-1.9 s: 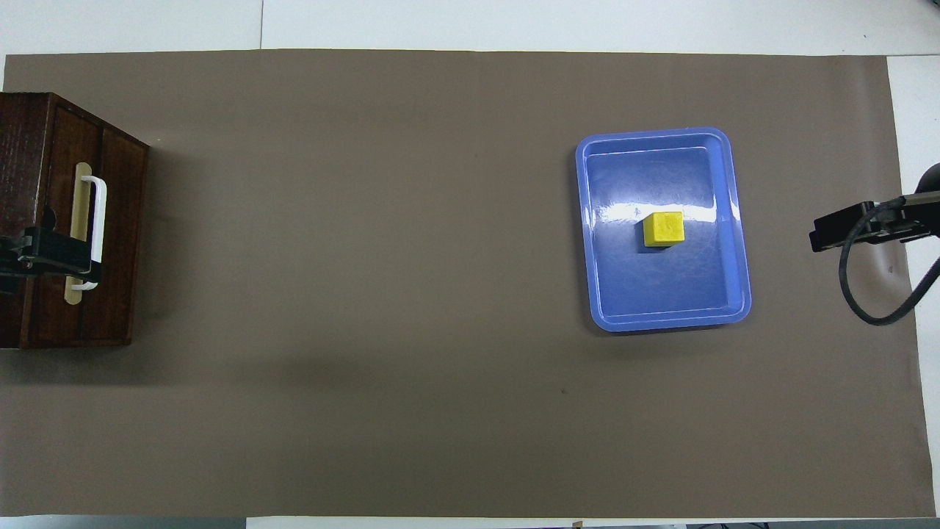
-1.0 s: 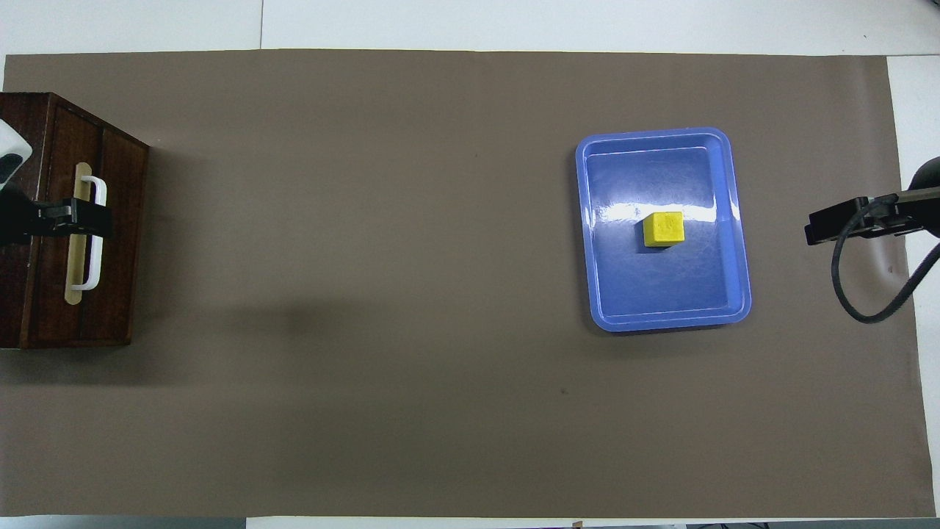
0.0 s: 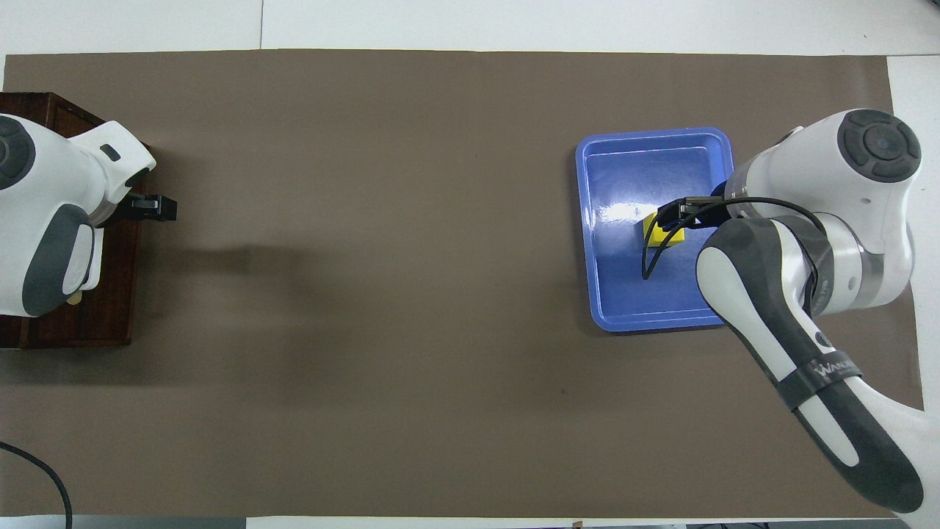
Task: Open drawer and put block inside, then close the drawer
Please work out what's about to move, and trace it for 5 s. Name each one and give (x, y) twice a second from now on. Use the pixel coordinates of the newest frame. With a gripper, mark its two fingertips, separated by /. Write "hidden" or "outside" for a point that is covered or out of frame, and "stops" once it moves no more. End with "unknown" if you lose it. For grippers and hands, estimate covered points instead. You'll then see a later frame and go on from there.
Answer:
wooden drawer with white handle: (44, 226) (47, 226) (84, 226) (114, 226) stops
robot's left gripper: (154, 209)/(85, 205) (152, 214)/(85, 210) (222, 215)/(159, 207) (264, 217)/(202, 211) (255, 206)/(189, 203) (264, 195)/(199, 212) (299, 180)/(252, 234) (322, 183)/(300, 250) (324, 184)/(305, 250) (326, 191)/(307, 255) (326, 194)/(308, 257)
robot's right gripper: (724, 226)/(667, 224) (711, 226)/(657, 224) (728, 203)/(681, 228) (714, 180)/(698, 229) (703, 198)/(698, 251) (698, 219)/(698, 271) (692, 222)/(694, 274) (689, 224)/(691, 275) (689, 224)/(691, 275) (704, 195)/(700, 246) (738, 155)/(710, 188)

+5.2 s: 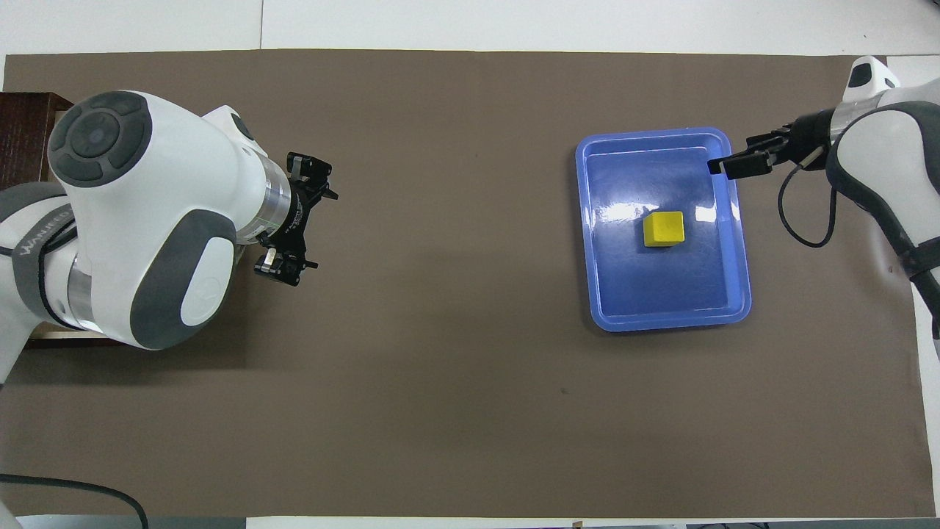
robot's right gripper: (749, 144)/(712, 164) (793, 152)/(749, 136) (789, 180)/(756, 136) (749, 187)/(736, 132) (714, 198)/(707, 146) (698, 226)/(687, 176) (698, 236)/(688, 185) (688, 252)/(679, 201) (678, 256)/(671, 205) (678, 254)/(670, 206) (673, 241)/(670, 212)

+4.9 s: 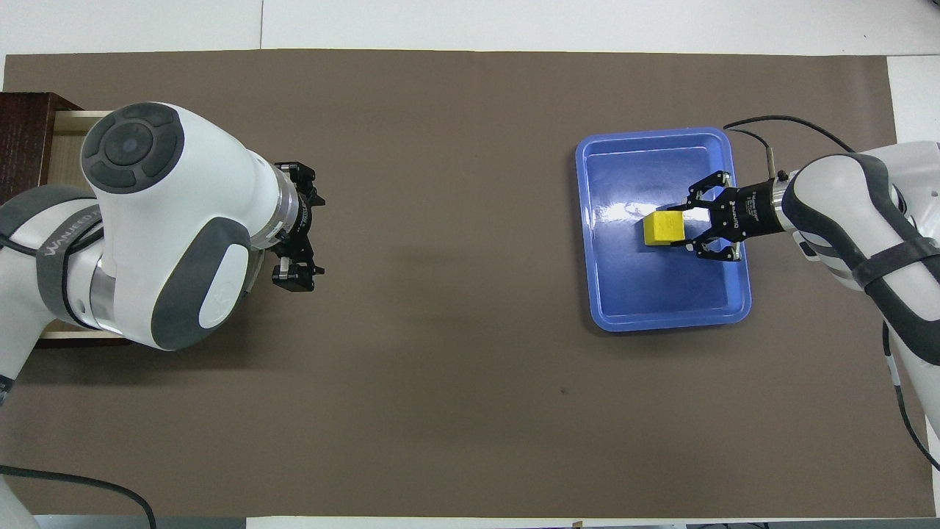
yellow block: (664, 228) (659, 208) (600, 166) (502, 177) (468, 190) (460, 192) (460, 190) (460, 190) (456, 191) (278, 173) (115, 196)
robot's left gripper: (313, 202)/(313, 265) (324, 194)/(326, 259) (349, 195)/(353, 260) (410, 177)/(417, 241) (442, 178)/(448, 238) (450, 163)/(459, 223) (450, 164)/(458, 222) (451, 175)/(456, 212) (449, 176)/(454, 211) (293, 155)/(292, 197) (44, 163)/(40, 206)
robot's right gripper: (673, 242)/(669, 213) (671, 224)/(669, 193) (604, 183)/(603, 149) (509, 195)/(508, 160) (479, 208)/(478, 173) (469, 212)/(467, 176) (470, 208)/(469, 173) (471, 210)/(470, 175) (477, 214)/(476, 162) (497, 208)/(498, 147) (588, 182)/(586, 119)

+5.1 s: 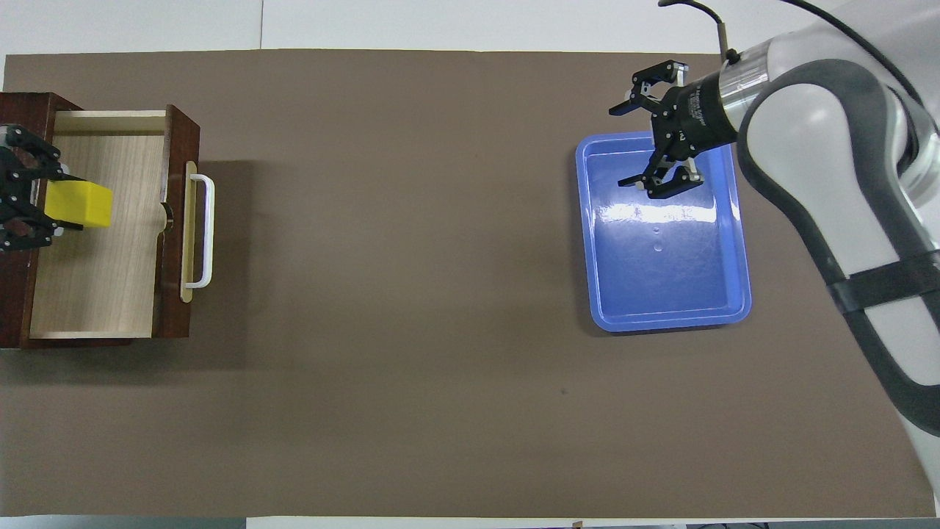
yellow block: (79, 204) (119, 234) (123, 241) (111, 241) (76, 240) hidden hidden hidden hidden hidden hidden
wooden drawer with white handle: (116, 226) (116, 226) (116, 226) (107, 226) (70, 226) (44, 226) stops
robot's left gripper: (66, 177)/(62, 217) (111, 213)/(105, 251) (135, 167)/(128, 235) (188, 193)/(184, 254) (95, 189)/(93, 250) (63, 188)/(51, 250) (73, 177)/(23, 233) (73, 226)/outside (71, 251)/outside (80, 253)/outside (85, 253)/(3, 260)
robot's right gripper: (619, 180)/(612, 115) (772, 195)/(734, 138) (875, 197)/(804, 168) outside/(868, 202) (935, 237)/(853, 230) (918, 247)/(839, 240) stops

